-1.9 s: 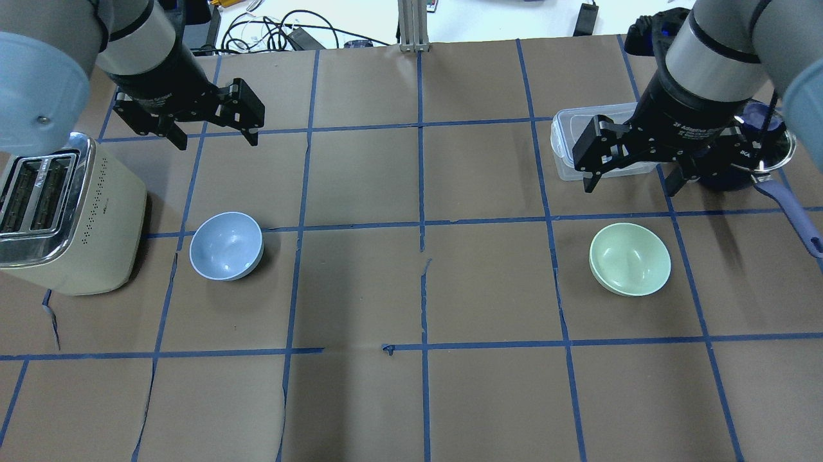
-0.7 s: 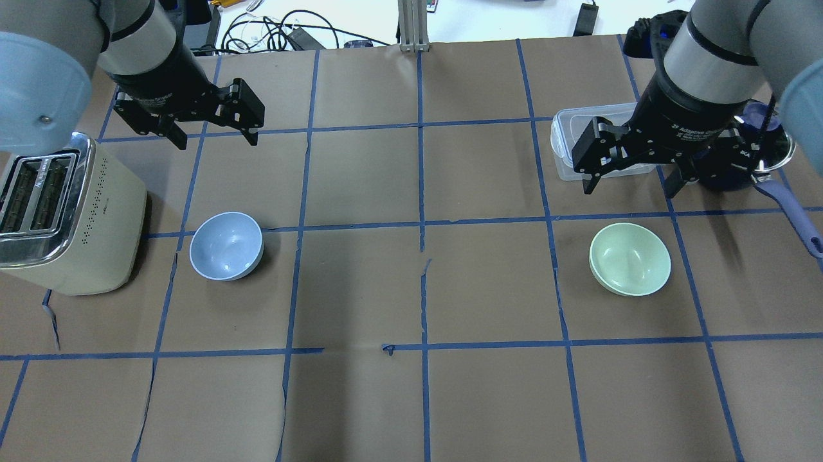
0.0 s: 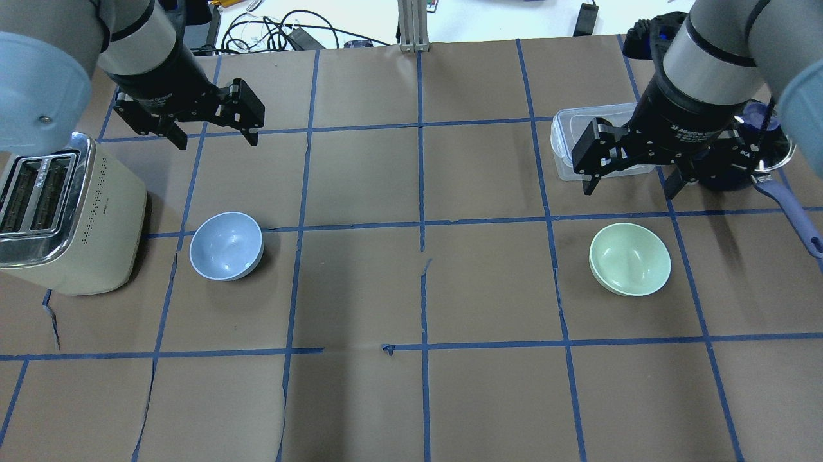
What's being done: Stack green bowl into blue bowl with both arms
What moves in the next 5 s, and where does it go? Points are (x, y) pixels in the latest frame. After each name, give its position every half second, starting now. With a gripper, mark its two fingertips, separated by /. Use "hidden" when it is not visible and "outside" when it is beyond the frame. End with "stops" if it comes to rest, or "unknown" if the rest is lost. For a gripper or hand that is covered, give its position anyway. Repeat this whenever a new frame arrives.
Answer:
blue bowl: (226, 246) (226, 246) (226, 246) (226, 246) (226, 246) (227, 246) (249, 240) (319, 232) (379, 249) (425, 263) (423, 269)
robot's left gripper: (184, 145)/(250, 141) (182, 143)/(248, 140) (162, 159)/(224, 160) (142, 210)/(195, 211) (163, 244)/(210, 244) (183, 250)/(211, 250) (215, 244)/(217, 244) (283, 239)/(286, 238) (368, 249)/(370, 249) (390, 272)/(393, 272) (380, 269)/(397, 264)
robot's right gripper: (587, 184)/(658, 188) (587, 184)/(658, 188) (587, 183)/(658, 187) (591, 188)/(662, 192) (597, 188)/(660, 195) (594, 206)/(651, 215) (579, 219)/(630, 228) (573, 222)/(622, 231) (570, 228)/(614, 237) (574, 235)/(604, 241) (585, 236)/(588, 236)

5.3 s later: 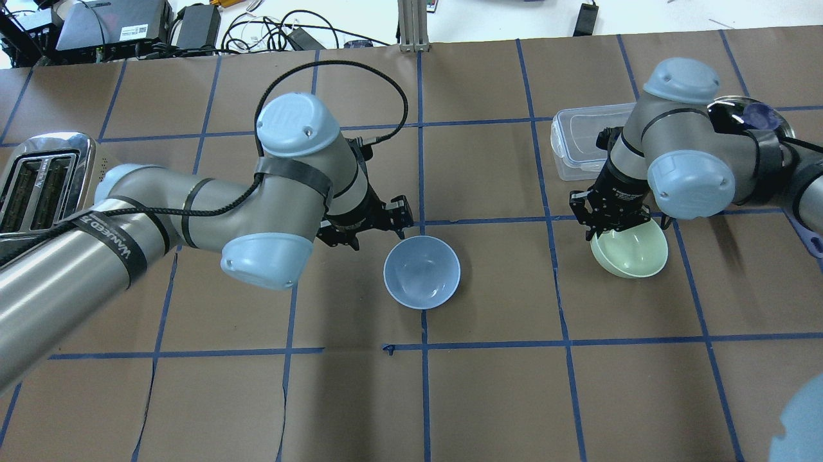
green bowl: (629, 244) (570, 244) (492, 251) (450, 262) (428, 267) (424, 269) stops
robot's left gripper: (364, 244)/(398, 235) (270, 173)/(330, 165) (192, 141)/(261, 141) (190, 127)/(259, 127) (193, 131)/(261, 130) stops
robot's right gripper: (584, 228)/(587, 229) (537, 214)/(540, 215) (452, 230)/(455, 231) (401, 242)/(403, 243) (393, 251)/(396, 252) (387, 253)/(390, 254) (379, 236)/(408, 251) (410, 192)/(462, 207) (476, 172)/(536, 174) (572, 175)/(636, 166) (589, 175)/(657, 170)

